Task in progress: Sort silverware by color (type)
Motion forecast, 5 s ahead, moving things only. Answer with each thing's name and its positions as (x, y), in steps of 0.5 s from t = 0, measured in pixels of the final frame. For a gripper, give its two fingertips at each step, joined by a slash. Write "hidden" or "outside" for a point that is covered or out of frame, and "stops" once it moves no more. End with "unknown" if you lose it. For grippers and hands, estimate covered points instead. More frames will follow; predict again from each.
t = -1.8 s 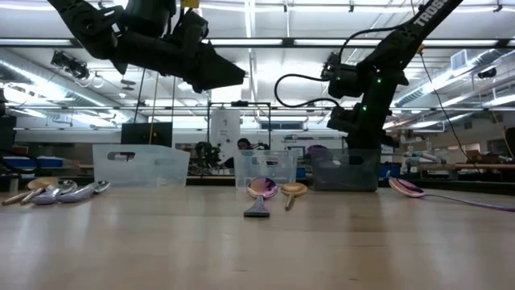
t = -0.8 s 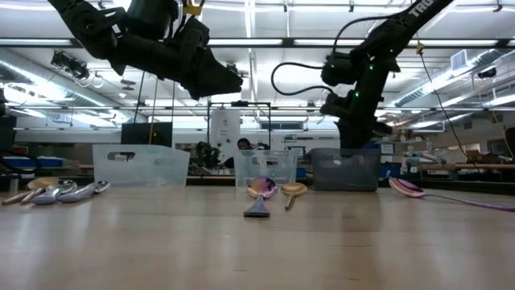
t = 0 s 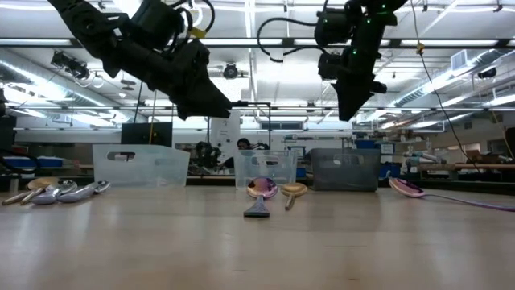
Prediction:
iridescent purple spoon: (443, 197) (443, 197) (443, 197) (443, 197) (443, 197) (443, 197) (442, 197) (442, 197) (442, 197) (430, 197) (431, 194)
robot's right gripper: (341, 120)/(345, 121) (327, 113)/(331, 115) (361, 128)/(367, 130) (397, 148)/(405, 149) (415, 150)/(430, 150) (430, 179)/(448, 178) (435, 201)/(454, 201) (440, 207)/(458, 201) (442, 208)/(454, 204) (444, 207)/(445, 207) (443, 198)/(443, 197)

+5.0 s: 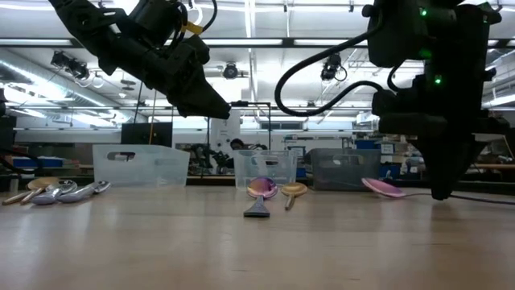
iridescent purple spoon: (431, 194) (430, 194) (404, 168) (388, 140) (377, 114) (357, 89) (348, 62) (342, 79) (336, 95) (330, 114) (331, 144)
robot's right gripper: (443, 198)/(443, 197) (440, 197)/(440, 197) (410, 167)/(410, 167) (389, 141)/(390, 141) (375, 113)/(375, 114) (353, 92)/(353, 92) (345, 63)/(345, 63) (344, 72)/(344, 72) (336, 96)/(336, 96) (336, 119)/(336, 119) (330, 143)/(330, 143)

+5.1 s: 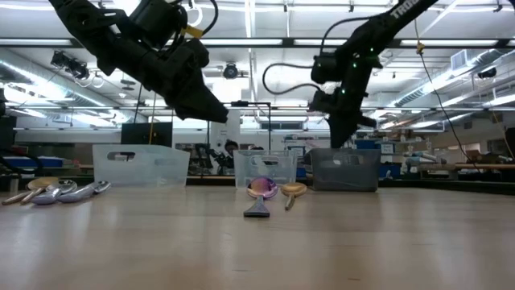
iridescent purple spoon: (331, 151) (334, 161) (337, 171) hidden hidden hidden hidden hidden hidden hidden hidden
robot's left gripper: (225, 120)/(226, 114) (225, 120)/(226, 115) (225, 120)/(226, 114) (225, 121)/(226, 115) (215, 127)/(216, 121) (194, 130)/(198, 119) (161, 144)/(166, 135) (125, 156)/(130, 150) (134, 137)/(143, 127) (141, 108)/(150, 104) (97, 150)/(111, 149)
robot's right gripper: (333, 151)/(333, 151) (341, 172)/(342, 172) (338, 174)/(345, 176) (330, 146)/(338, 149) (323, 114)/(330, 118) (309, 105)/(314, 108) (297, 99)/(303, 105) (300, 83)/(306, 90) (315, 97)/(321, 104) (317, 101)/(323, 107) (321, 106)/(327, 110)

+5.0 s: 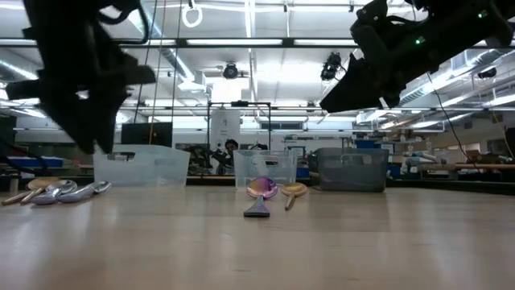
silver spoon with gray handle: (84, 193) (84, 193) (82, 193) (85, 193) (97, 180) (122, 151) (134, 106) (134, 79) (140, 76) (151, 91) (149, 116)
silver spoon with gray handle: (55, 193) (55, 193) (48, 194) (41, 192) (40, 192) (46, 193) stops
robot's left gripper: (93, 153)/(108, 153) (78, 172)/(97, 173) (78, 190)/(96, 194) (85, 195)/(99, 198) (99, 194)/(103, 195) (131, 151)/(134, 151) (143, 107)/(145, 106) (137, 78)/(139, 76) (145, 78)/(147, 78) (159, 85)/(161, 85) (147, 115)/(149, 116)
robot's right gripper: (322, 107)/(327, 111) (328, 116)/(332, 120) (325, 112)/(330, 117) (324, 109)/(329, 114) (323, 105)/(327, 110) (323, 105)/(327, 111) (324, 106)/(328, 112) stops

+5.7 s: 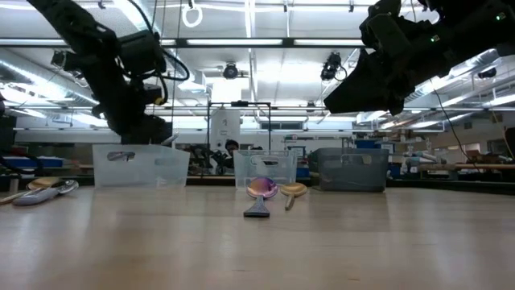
silver spoon with gray handle: (146, 150) (140, 165) (135, 177) hidden hidden hidden hidden hidden hidden hidden hidden
robot's left gripper: (144, 147)/(146, 148) (137, 160)/(140, 161) (135, 155)/(143, 159) (142, 128)/(150, 132) (133, 121)/(142, 120) (97, 137)/(106, 130) (60, 134)/(71, 121) (70, 129)/(82, 112) (61, 121)/(73, 117) outside (3, 157)/(19, 159)

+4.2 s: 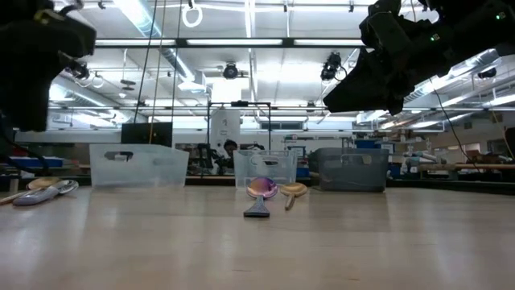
robot's left gripper: (28, 129)/(40, 130) outside (46, 156)/(61, 154) (93, 146)/(104, 144) (133, 120)/(134, 125) (182, 94)/(179, 104) (176, 80)/(171, 84) (163, 82)/(155, 82) (158, 96)/(150, 94) stops
robot's right gripper: (325, 103)/(329, 110) (325, 103)/(329, 109) (328, 107)/(331, 114) (316, 115)/(321, 121) (301, 132)/(310, 137) (314, 139)/(327, 143) (311, 128)/(326, 135) (293, 119)/(309, 128) (293, 131)/(309, 139) (262, 137)/(280, 141) (290, 147)/(308, 148)

